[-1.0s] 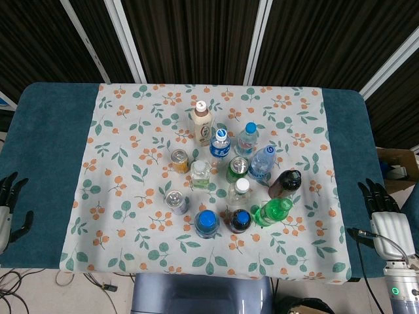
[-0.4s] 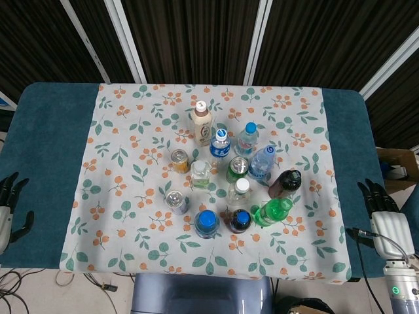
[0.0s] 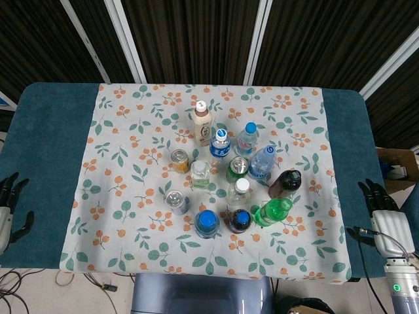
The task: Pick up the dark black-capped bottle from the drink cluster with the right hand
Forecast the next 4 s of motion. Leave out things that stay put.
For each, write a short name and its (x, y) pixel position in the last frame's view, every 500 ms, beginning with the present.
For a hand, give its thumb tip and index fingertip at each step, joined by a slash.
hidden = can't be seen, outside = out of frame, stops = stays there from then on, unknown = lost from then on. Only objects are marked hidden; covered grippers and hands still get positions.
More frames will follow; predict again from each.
dark black-capped bottle: (285, 184) (285, 184) (285, 184) (285, 184) (285, 184) (285, 184) (285, 184) (285, 188) (298, 181)
right robot hand: (347, 229)/(359, 183) (340, 229)/(351, 183) (320, 218)/(331, 171) (298, 198)/(308, 155) (285, 194)/(293, 154) (280, 196)/(285, 159) (276, 198)/(276, 165) (276, 198)/(272, 182) (287, 185)/(286, 171)

